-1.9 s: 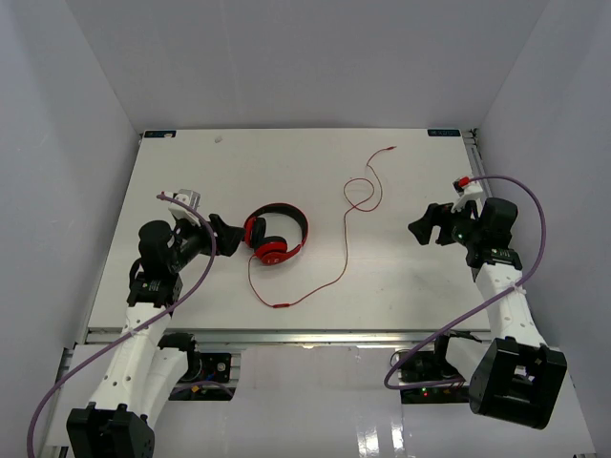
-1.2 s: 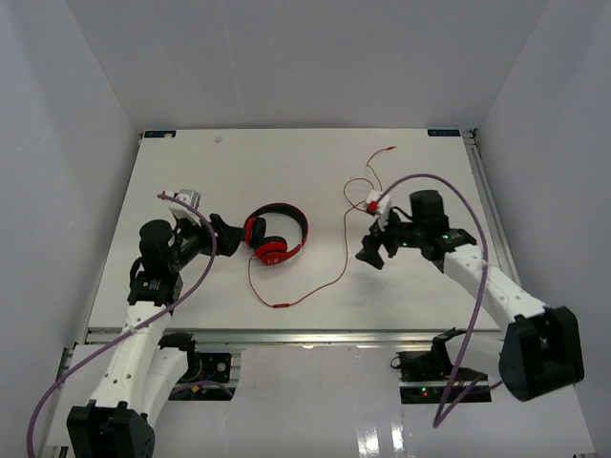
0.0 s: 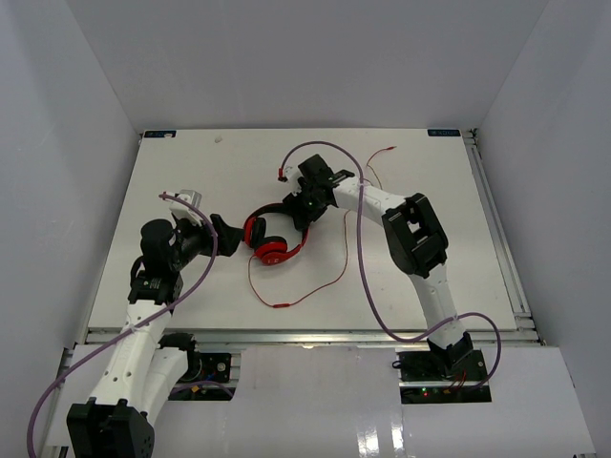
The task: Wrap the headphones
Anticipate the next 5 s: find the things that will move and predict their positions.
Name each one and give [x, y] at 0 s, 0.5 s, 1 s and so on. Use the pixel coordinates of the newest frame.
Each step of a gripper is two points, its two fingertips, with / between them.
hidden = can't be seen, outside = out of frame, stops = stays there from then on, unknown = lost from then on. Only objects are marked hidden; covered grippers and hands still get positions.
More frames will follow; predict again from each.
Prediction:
red and black wired headphones: [276, 234] [300, 228] [325, 222] [349, 216] [370, 244] [373, 250] [370, 250] [371, 250] [372, 253] [372, 238] [376, 203]
robot's left gripper: [218, 226]/[243, 230] [230, 229]/[251, 231] [251, 244]/[269, 249] [272, 267]/[291, 272] [267, 268]/[287, 273] [266, 269]/[285, 273] [266, 269]/[285, 274] [267, 270]/[286, 275] [270, 273]/[289, 277] [289, 270]/[307, 288] [298, 254]/[316, 278]
robot's right gripper: [296, 228]/[306, 219] [300, 221]/[301, 220] [359, 194]/[361, 193] [378, 205]/[380, 205] [403, 242]/[405, 242] [403, 252]/[407, 252] [383, 238]/[405, 233] [388, 238]/[401, 229] [392, 237]/[394, 236] [396, 214]/[398, 213] [396, 184]/[398, 183]

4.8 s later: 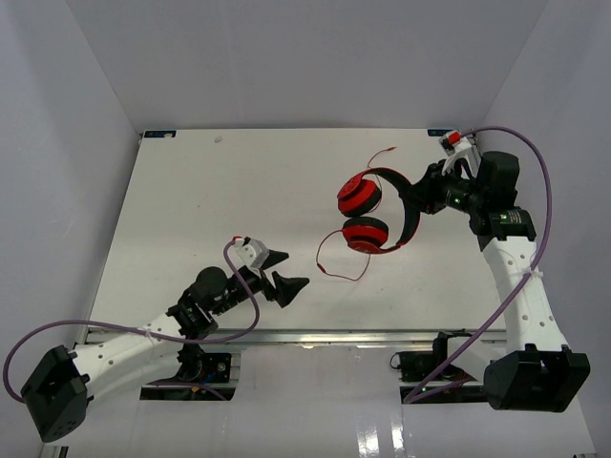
red and black wired headphones: [376, 211] [376, 187] [376, 174] [377, 174] [377, 181] [376, 184] [376, 188] [376, 195] [392, 208] [408, 213] [385, 228]
robot's left gripper: [290, 255]/[309, 278] [310, 254]/[328, 277] [333, 236]/[352, 259] [347, 220]/[367, 239] [348, 213]/[370, 232] [364, 215]/[378, 234] [364, 225]/[364, 225] [313, 220]/[313, 220] [311, 236]/[311, 236] [287, 259]/[287, 259] [285, 251]/[285, 251]
robot's right gripper: [399, 192]/[401, 191] [395, 169]/[397, 169] [393, 162]/[395, 161] [392, 163]/[393, 162] [391, 169]/[392, 168] [390, 173]/[391, 173] [390, 174]/[391, 174] [399, 180]/[401, 180] [422, 195]/[424, 194] [452, 202]/[455, 201] [442, 224]/[445, 223]

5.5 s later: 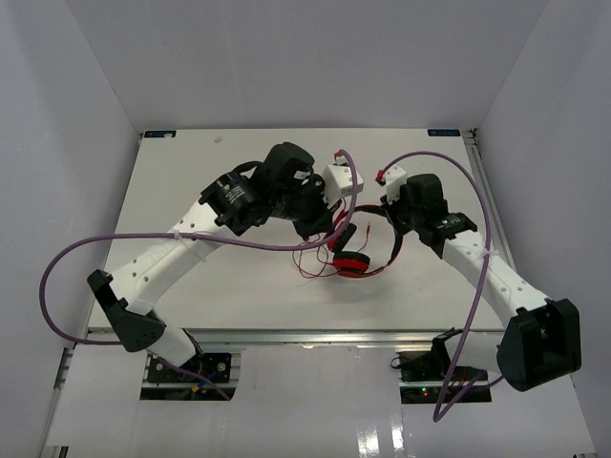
red and black wired headphones: [363, 242] [353, 262] [344, 281] [342, 279] [344, 266] [351, 244] [355, 216] [359, 181] [367, 156] [372, 151] [369, 173]
robot's left gripper: [331, 226]/[331, 226] [311, 209]/[311, 209] [313, 182]/[313, 182] [309, 181]/[309, 181] [311, 209]/[311, 209] [312, 207]/[315, 209] [326, 202]/[334, 213] [346, 210]/[354, 221] [354, 223]/[354, 223] [354, 244]/[354, 244] [363, 242]/[363, 242]
robot's right gripper: [390, 217]/[392, 216] [365, 222]/[367, 219] [350, 246]/[351, 244] [339, 242]/[340, 240] [339, 227]/[339, 224] [350, 207]/[350, 205] [358, 180]/[358, 178] [370, 156]/[371, 155] [398, 136]/[400, 137] [416, 155]/[419, 156] [405, 176]/[408, 176]

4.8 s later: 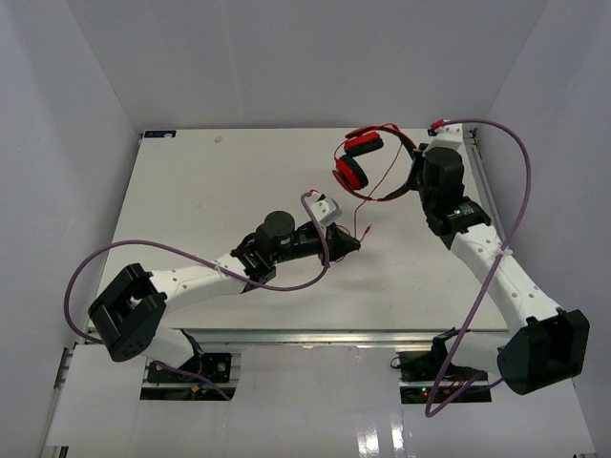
red and black wired headphones: [372, 163] [363, 193] [354, 222] [341, 240] [335, 242] [340, 235] [346, 224] [346, 218] [345, 220] [335, 237] [330, 242]
robot's left gripper: [360, 244]/[360, 244] [348, 237]/[348, 237] [327, 217]/[327, 217] [317, 211]/[317, 212] [303, 200]/[308, 206] [305, 206]/[305, 206] [305, 206]/[305, 206] [310, 215]/[310, 215] [292, 217]/[292, 217] [303, 206]/[303, 206] [300, 209]/[300, 209]
robot's right gripper: [415, 164]/[418, 164] [405, 182]/[408, 181] [382, 199]/[385, 197] [366, 217]/[368, 215] [361, 215]/[363, 213] [367, 212]/[369, 210] [375, 202]/[378, 200] [374, 199]/[376, 198] [371, 197]/[374, 195] [359, 210]/[361, 209] [352, 215]/[354, 214]

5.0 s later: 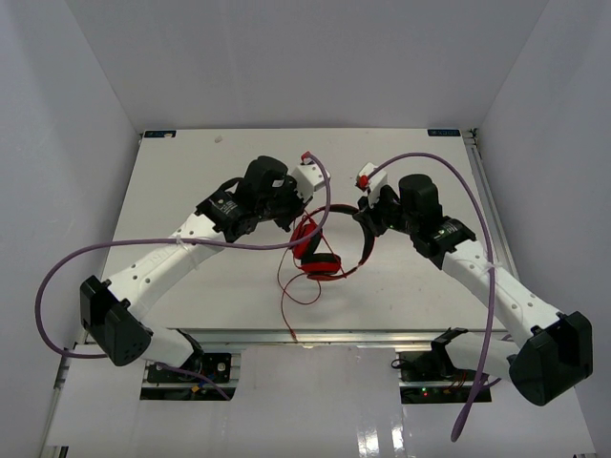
red and black wired headphones: [330, 242] [335, 260] [339, 235] [336, 227] [336, 225] [338, 216] [343, 193] [354, 198] [363, 177] [364, 180] [361, 182]
robot's left gripper: [300, 209]/[300, 209] [275, 196]/[289, 206] [268, 217]/[289, 233] [293, 242]/[308, 261] [321, 226]/[335, 246] [330, 238]/[330, 238] [341, 251]/[341, 251] [344, 257]/[344, 257] [362, 282]/[363, 284] [366, 287]/[368, 292] [371, 261]/[383, 281]
robot's right gripper: [352, 215]/[354, 214] [349, 228]/[351, 226] [360, 205]/[362, 203] [358, 200]/[360, 199] [356, 200]/[358, 199] [360, 196]/[362, 195] [377, 183]/[380, 183] [394, 188]/[397, 189] [404, 177]/[407, 177] [405, 182]/[408, 183] [401, 179]/[404, 179]

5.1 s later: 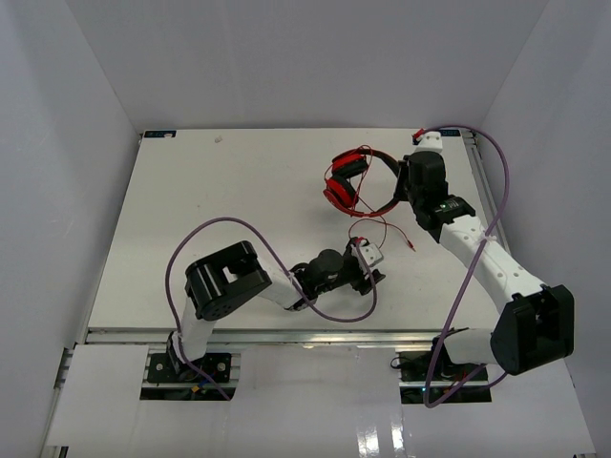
red and black wired headphones: [360, 182] [359, 183] [360, 183] [362, 184] [364, 198] [360, 222] [355, 233] [349, 244] [346, 253] [343, 245] [340, 233]
robot's left gripper: [372, 254]/[385, 274] [371, 236]/[387, 254] [383, 243]/[383, 243] [369, 273]/[369, 273] [360, 268]/[360, 268] [332, 243]/[332, 243] [331, 219]/[331, 219] [323, 205]/[325, 208] [310, 218]/[311, 219] [306, 226]/[310, 230] [312, 227]/[319, 235]
robot's right gripper: [400, 180]/[403, 181] [398, 183]/[401, 184] [399, 182]/[401, 182] [405, 180]/[408, 181] [405, 190]/[408, 190] [387, 194]/[389, 193] [377, 205]/[379, 204] [370, 216]/[372, 214] [362, 223]/[364, 221] [358, 211]/[359, 210] [355, 203]/[357, 202]

